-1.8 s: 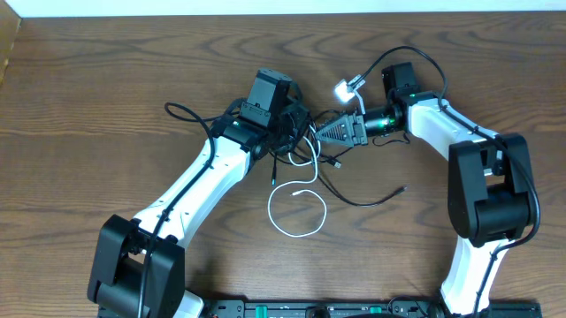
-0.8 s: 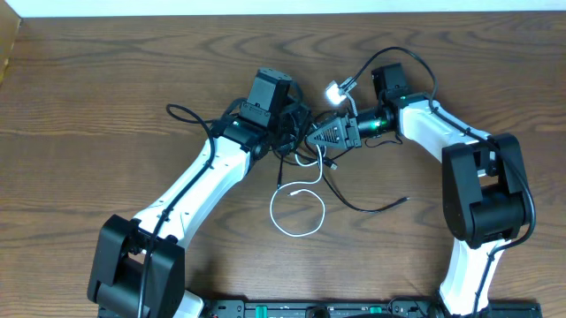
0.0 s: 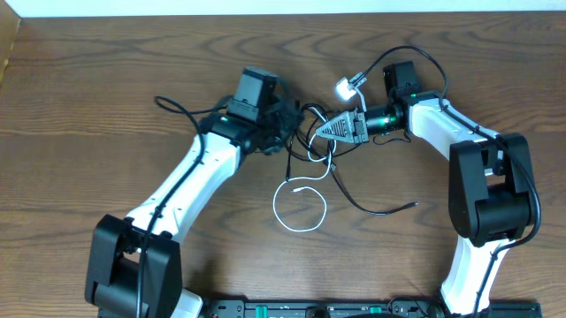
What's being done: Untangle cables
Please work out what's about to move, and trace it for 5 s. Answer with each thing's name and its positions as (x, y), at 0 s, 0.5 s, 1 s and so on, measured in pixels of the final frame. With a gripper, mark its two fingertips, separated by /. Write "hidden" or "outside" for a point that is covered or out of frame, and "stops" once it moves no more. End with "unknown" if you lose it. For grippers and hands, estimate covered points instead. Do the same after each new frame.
black cable bundle: (322, 150) (322, 150) (322, 150) (321, 149) (319, 147) (311, 143) (300, 140) (290, 140) (287, 143) (294, 150) (300, 158)
robot's left gripper: (291, 131)/(303, 116) (290, 138)/(298, 128) (303, 146)/(311, 136) (311, 147)/(312, 146) (303, 127)/(304, 126) (280, 100)/(281, 99) (241, 81)/(241, 80) (200, 72)/(201, 71) (188, 114)/(189, 113) (227, 129)/(228, 128) (211, 137)/(235, 117)

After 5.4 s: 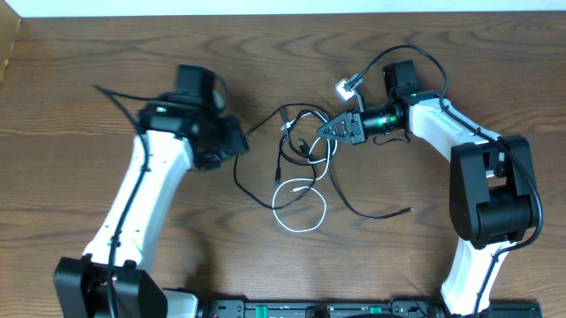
robot's left gripper: (228, 155)/(248, 146) (273, 183)/(289, 183) (315, 178)/(327, 182) (304, 173)/(315, 174) (291, 183)/(298, 184) (297, 183)/(309, 188) (301, 184)/(312, 189) (303, 185)/(311, 188) (303, 191)/(304, 191) (295, 158)/(297, 158) (241, 137)/(243, 137)

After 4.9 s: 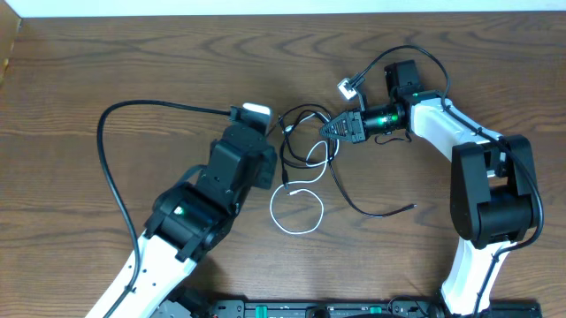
robot's left gripper: (254, 140)/(256, 140) (192, 141)/(194, 140) (167, 159)/(187, 147) (196, 134)/(220, 115) (192, 145)/(218, 126) (217, 141)/(231, 134) (229, 143)/(244, 138) (228, 146)/(244, 140) (228, 146)/(244, 140) (229, 150)/(244, 144) (218, 150)/(234, 145)
robot's right gripper: (322, 131)/(322, 131) (322, 131)/(322, 131) (319, 133)/(319, 133) (315, 135)/(325, 131) (327, 135)/(354, 133) (343, 130)/(353, 130) (339, 134)/(343, 134) (345, 134)/(345, 134) (353, 138)/(358, 137) (340, 136)/(345, 135) (321, 150)/(327, 149)

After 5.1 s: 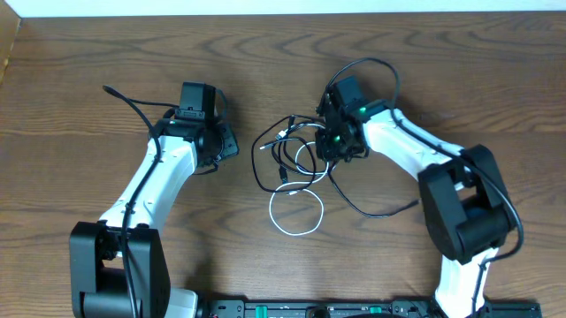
white cable: (307, 179) (306, 179) (306, 179) (305, 179) (305, 179) (304, 180) (301, 176) (305, 163) (312, 137) (311, 151) (310, 157)
black cable bundle: (303, 159) (302, 159) (301, 158) (301, 158) (301, 158) (300, 158) (298, 154) (294, 143) (293, 133) (300, 150) (303, 157)
robot's left gripper: (215, 151)/(232, 146) (212, 152)/(229, 146) (212, 152)/(229, 146) (212, 152)/(229, 147) (212, 152)/(229, 147) (212, 153)/(229, 147) (212, 154)/(228, 148) (210, 152)/(226, 147) (239, 113)/(254, 109) (252, 113)/(260, 112) (260, 137)/(272, 136)
robot's right gripper: (320, 155)/(326, 154) (311, 150)/(322, 149) (321, 141)/(333, 140) (315, 148)/(321, 148) (311, 135)/(326, 137) (322, 142)/(331, 144) (317, 156)/(322, 157) (316, 149)/(316, 149) (315, 91)/(315, 91) (315, 95)/(315, 95) (334, 114)/(334, 114)

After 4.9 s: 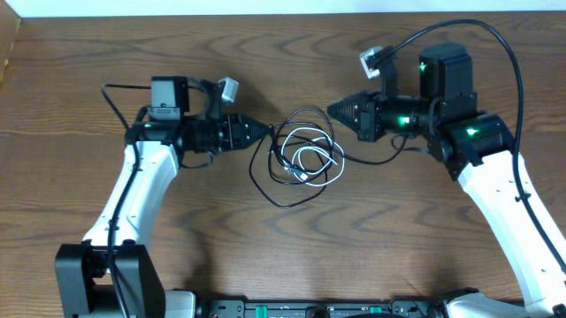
white cable: (310, 157) (310, 157) (310, 157) (311, 159) (315, 166) (323, 151) (334, 135) (339, 131) (344, 127) (350, 118) (356, 110)
black cable bundle: (303, 157) (303, 157) (303, 157) (302, 157) (296, 157) (296, 154) (306, 144) (311, 140) (317, 137) (310, 134) (304, 132)
robot's left gripper: (260, 131)/(271, 131) (263, 144)/(279, 145) (263, 147)/(287, 149) (262, 148)/(286, 150) (266, 147)/(288, 147) (294, 148)/(296, 148) (291, 148)/(292, 148) (301, 143)/(310, 153) (315, 135)/(324, 149) (314, 148)/(315, 149) (275, 140)/(276, 141)
robot's right gripper: (329, 109)/(329, 109) (340, 125)/(345, 124) (329, 154)/(345, 151) (315, 165)/(316, 165) (302, 137)/(302, 137) (304, 109)/(304, 109) (336, 85)/(336, 85) (342, 82)/(342, 82) (342, 84)/(342, 84) (342, 84)/(342, 84) (380, 71)/(380, 71)

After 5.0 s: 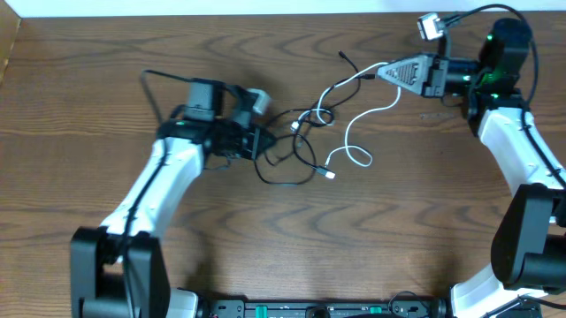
white cable: (356, 110) (372, 101) (400, 113) (433, 141) (445, 150) (438, 152) (434, 155) (433, 157) (435, 158) (439, 162) (441, 163)
black cable bundle: (304, 132) (255, 121) (249, 123) (248, 123) (243, 123) (254, 122) (260, 122) stops
robot's left gripper: (275, 140)/(276, 141) (199, 107)/(200, 107) (169, 114)/(170, 114) (159, 120)/(160, 119) (163, 123)/(164, 123) (210, 130)/(211, 129) (225, 141)/(226, 140) (222, 144)/(230, 140) stops
robot's right gripper: (380, 71)/(380, 71) (412, 66)/(412, 66) (464, 79)/(464, 79) (503, 120)/(503, 120) (489, 121)/(489, 121) (469, 120)/(469, 120) (467, 133)/(467, 133) (446, 137)/(487, 150) (428, 151)/(467, 166) (441, 162)/(441, 162) (469, 135)/(469, 135)

